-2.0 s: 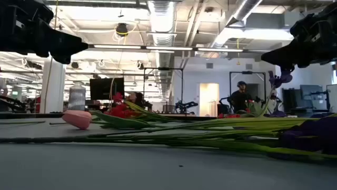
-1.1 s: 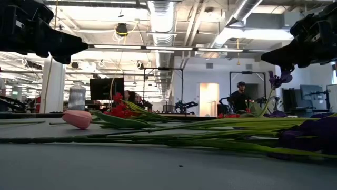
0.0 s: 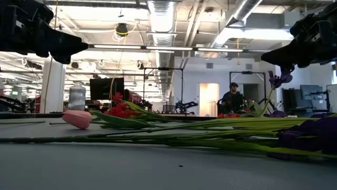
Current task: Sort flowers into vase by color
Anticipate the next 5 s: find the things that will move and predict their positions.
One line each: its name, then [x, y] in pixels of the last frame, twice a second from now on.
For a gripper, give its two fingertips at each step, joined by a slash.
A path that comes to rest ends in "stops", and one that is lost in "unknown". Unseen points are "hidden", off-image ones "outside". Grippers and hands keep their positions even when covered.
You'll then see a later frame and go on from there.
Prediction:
robot's left gripper: [86, 47]/[81, 43] [91, 48]/[89, 41] [100, 41]/[99, 34] [132, 39]/[133, 35] [139, 53]/[141, 51] [139, 53]/[140, 51] [139, 54]/[140, 53] [139, 55]/[140, 53] [131, 45]/[130, 42] [111, 17]/[108, 11] [111, 17]/[108, 11]
robot's right gripper: [262, 61]/[260, 62] [260, 56]/[259, 58] [255, 39]/[254, 41] [224, 57]/[224, 58] [194, 87]/[194, 89] [179, 112]/[179, 112] [187, 123]/[187, 123] [193, 120]/[193, 120] [187, 87]/[187, 87] [187, 86]/[186, 87] [177, 109]/[178, 110]

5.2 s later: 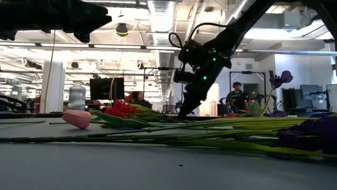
red flower bunch: [135, 112] [134, 112] [139, 94] [144, 22] [143, 4] [140, 4] [136, 4] [134, 5] [122, 7] [103, 12] [87, 18]
robot's left gripper: [111, 18]/[108, 12] [111, 19]/[108, 13] [111, 21]/[108, 15] [115, 26]/[113, 20] [139, 25]/[139, 18] [144, 14]/[143, 0] [146, 12]/[145, 4] [146, 13]/[146, 13] [125, 25]/[125, 25] [90, 27]/[90, 27] [89, 34]/[89, 34]
robot's right gripper: [177, 119]/[179, 118] [179, 129]/[179, 128] [174, 105]/[174, 105] [155, 29]/[154, 29] [149, 19]/[149, 19] [146, 20]/[145, 21] [143, 21]/[143, 22] [144, 19]/[143, 25] [162, 27]/[159, 40] [157, 42]/[155, 53] [157, 43]/[155, 53]

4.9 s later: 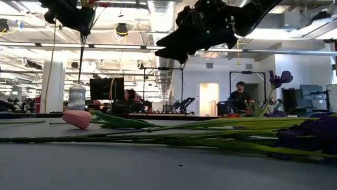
red flower bunch: [87, 16] [90, 25] [91, 35] [90, 39] [92, 47] stops
robot's left gripper: [89, 34]/[89, 34] [88, 46]/[88, 46] [90, 56]/[90, 56] [88, 57]/[89, 57] [80, 64]/[86, 65] [74, 63]/[79, 63] [64, 60]/[65, 53] [99, 30]/[95, 19] [115, 28]/[105, 17] [136, 50]/[126, 50] [138, 54]/[127, 54]
robot's right gripper: [157, 42]/[155, 53] [157, 43]/[155, 53] [157, 42]/[155, 53] [158, 46]/[156, 57] [158, 46]/[156, 57] [158, 45]/[156, 57] [170, 46]/[168, 63] [208, 49]/[203, 70] [228, 71]/[226, 84] [253, 92]/[254, 94] [283, 95]/[291, 96]

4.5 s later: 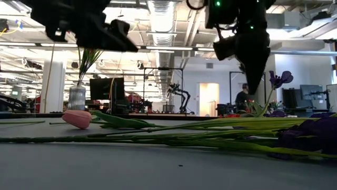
red flower bunch: [247, 118] [247, 118] [248, 118] [250, 118] [242, 99] [219, 43] hidden [138, 3] stops
robot's left gripper: [136, 50]/[126, 50] [138, 54]/[127, 54] [144, 66]/[139, 63] [143, 58]/[139, 55] [145, 55]/[140, 53] [156, 20]/[153, 13] [144, 7]/outside outside [144, 4]/outside [142, 3]/outside [141, 2]/[141, 2]
robot's right gripper: [253, 92]/[254, 94] [283, 95]/[291, 96] [292, 110]/[299, 108] [306, 133]/[312, 129] [287, 123]/[288, 123] [229, 53]/[229, 53] [186, 9]/[186, 10] [140, 3]/[140, 4] [138, 14]/[139, 15] [139, 16]/[139, 17] [137, 10]/[140, 19]

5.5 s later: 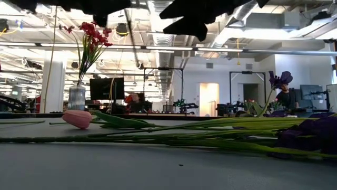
red flower bunch: [126, 3] [104, 3] [89, 2] [80, 1] [76, 1] [72, 2] [71, 4] [75, 8] [82, 13] [88, 20] [94, 29]
robot's left gripper: [130, 3]/[130, 3] [101, 9]/[101, 9] outside outside [77, 1]/[77, 1] [76, 7]/[76, 7] [77, 10]/[77, 10] [77, 18]/[77, 18] [81, 31]/[81, 31] [87, 44]/[87, 44] [86, 56]/[86, 56]
robot's right gripper: [161, 18]/[164, 32] [161, 31]/[164, 43] [162, 32]/[165, 44] [162, 32]/[165, 44] [162, 32]/[165, 44] [162, 32]/[165, 44] [160, 29]/[163, 42] [158, 24]/[161, 37] [157, 23]/[161, 37] [159, 27]/[163, 40] [160, 25]/[163, 38]

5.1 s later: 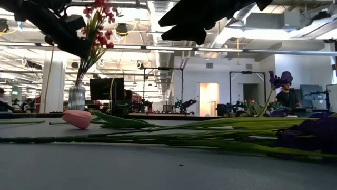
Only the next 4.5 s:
red flower bunch: [93, 49] [92, 49] [93, 49] [93, 49] [89, 49] [89, 49] stops
red flower bunch: [95, 31] [97, 39] [98, 44] [98, 45] [96, 45] stops
robot's left gripper: [86, 58]/[86, 58] [83, 68]/[83, 68] [86, 75]/[86, 75] [86, 77]/[86, 77] [79, 81]/[83, 82] [80, 74]/[85, 74] [83, 74]/[87, 73] [93, 62]/[93, 55] [96, 14]/[87, 1] outside
robot's right gripper: [160, 25]/[163, 38] [160, 26]/[163, 39] [161, 27]/[164, 40] [161, 27]/[164, 40] [161, 27]/[164, 40] [161, 27]/[164, 40] [162, 28]/[164, 41] [162, 28]/[165, 42] [180, 34]/[180, 51] [259, 52]/[259, 79]

